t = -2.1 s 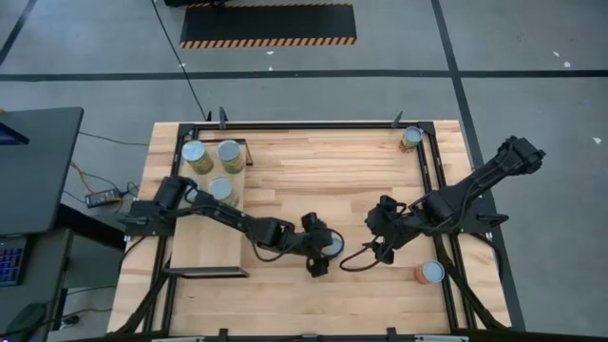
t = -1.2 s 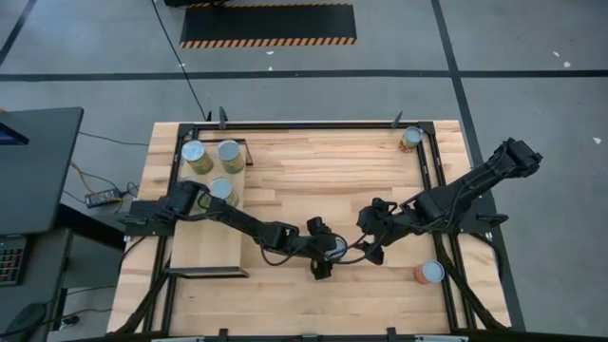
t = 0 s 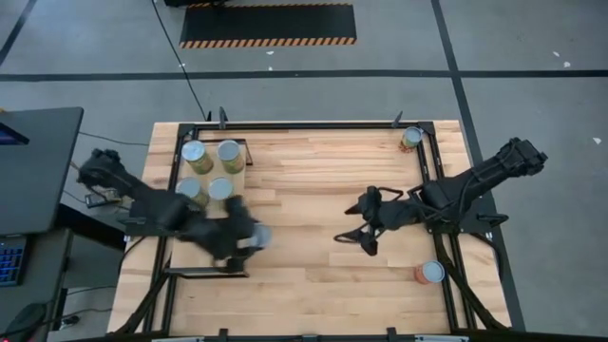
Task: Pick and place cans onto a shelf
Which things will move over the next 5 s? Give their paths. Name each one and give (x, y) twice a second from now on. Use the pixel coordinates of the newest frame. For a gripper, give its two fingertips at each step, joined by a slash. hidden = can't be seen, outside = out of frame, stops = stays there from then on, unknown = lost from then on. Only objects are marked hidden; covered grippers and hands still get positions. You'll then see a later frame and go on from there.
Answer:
short orange can: (258, 237) (209, 231) (196, 225) (192, 226) (189, 229) stops
robot's left gripper: (262, 226)/(263, 248) (207, 220)/(207, 241) (195, 214)/(197, 234) (193, 214)/(196, 235) (185, 221)/(185, 243) (187, 223)/(187, 246) (186, 221)/(186, 245) (192, 217)/(193, 240) (198, 214)/(198, 239) (229, 221)/(227, 246) (268, 189)/(269, 214)
robot's right gripper: (341, 235)/(345, 214) (333, 226)/(340, 209) (332, 225)/(340, 209) (332, 225)/(340, 209) (331, 220)/(339, 204) (331, 220)/(337, 202) (332, 225)/(337, 206) (332, 225)/(337, 206) (332, 225)/(337, 206) (332, 216)/(338, 199) (359, 165)/(374, 154)

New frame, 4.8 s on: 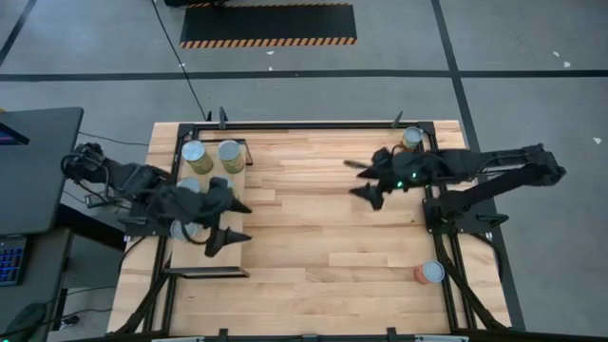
robot's left gripper: (252, 212)/(252, 237) (272, 141)/(280, 161) (238, 88)/(257, 93) (228, 97)/(248, 98) (232, 124)/(252, 124) (229, 127)/(248, 124) (230, 136)/(250, 132) (230, 136)/(249, 136) (227, 142)/(246, 144) (228, 144)/(247, 146) (230, 151)/(249, 155)
robot's right gripper: (348, 191)/(356, 177) (356, 154)/(371, 144) (350, 145)/(366, 138) (344, 155)/(360, 148) (338, 160)/(352, 154) (334, 160)/(347, 152) (331, 157)/(344, 149) stops

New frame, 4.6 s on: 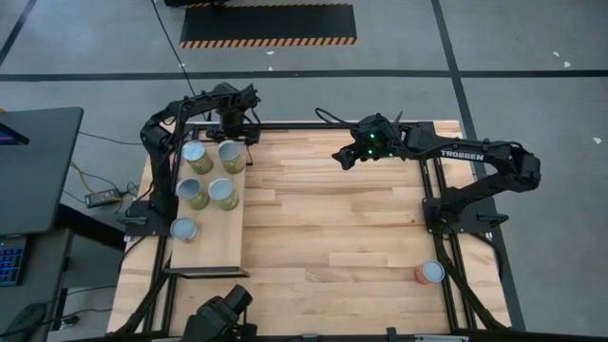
robot's left gripper: (227, 149)/(246, 151) (232, 150)/(251, 154) (258, 126)/(273, 135) (286, 128)/(295, 145) (288, 124)/(297, 142) (245, 101)/(259, 112) (234, 97)/(250, 100) (220, 127)/(236, 130) (217, 147)/(233, 151) (216, 154)/(232, 158) (221, 154)/(236, 157)
robot's right gripper: (332, 156)/(345, 149) (332, 154)/(345, 147) (332, 154)/(345, 146) (333, 157)/(345, 145) (335, 162)/(343, 145) (317, 174)/(325, 158) (315, 173)/(324, 159) (320, 154)/(329, 143) stops

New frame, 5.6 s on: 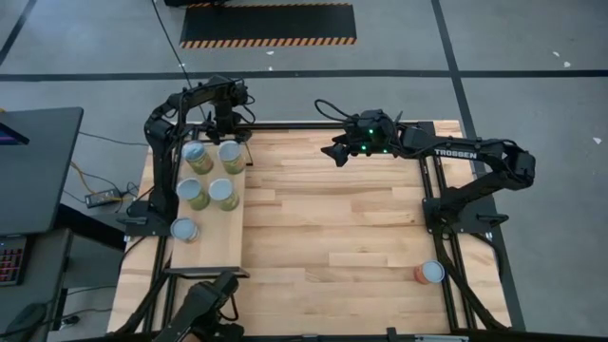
robot's left gripper: (219, 149)/(235, 153) (221, 141)/(236, 145) (224, 148)/(240, 152) (226, 133)/(243, 137) (234, 133)/(250, 138) (238, 133)/(250, 136) (231, 129)/(252, 132) (230, 131)/(250, 134) (228, 133)/(249, 137) (230, 136)/(250, 141) (230, 143)/(248, 146)

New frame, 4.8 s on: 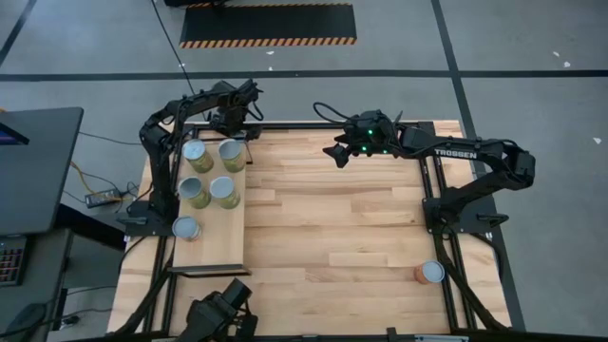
pink and blue can: (240, 143) (246, 141) (270, 134) (268, 169) (237, 248) (216, 250) (217, 235) (223, 228) (227, 225) stops
robot's left gripper: (230, 137)/(248, 141) (236, 141)/(250, 145) (266, 124)/(278, 131) (265, 165)/(271, 179) (229, 240)/(236, 252) (197, 251)/(213, 257) (199, 237)/(219, 239) (211, 230)/(231, 232) (212, 225)/(236, 226) (217, 214)/(240, 218) (227, 175)/(248, 184)
robot's right gripper: (322, 150)/(333, 140) (322, 151)/(333, 141) (326, 145)/(336, 132) (315, 158)/(326, 147) (312, 181)/(322, 172) (313, 187)/(321, 173) (319, 198)/(325, 181) (319, 201)/(325, 184) (320, 206)/(325, 191) stops

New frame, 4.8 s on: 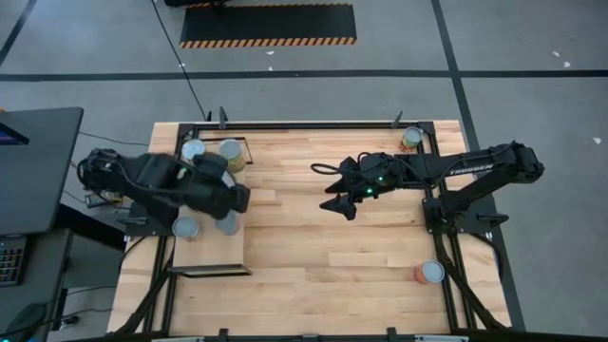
robot's left gripper: (227, 186)/(249, 193) (224, 157)/(246, 165) (223, 184)/(244, 193) (223, 179)/(244, 188) (225, 159)/(246, 167) (230, 147)/(251, 153) (225, 149)/(246, 156) (229, 148)/(250, 155) (226, 144)/(247, 152) (212, 191)/(230, 203) (192, 190)/(208, 200)

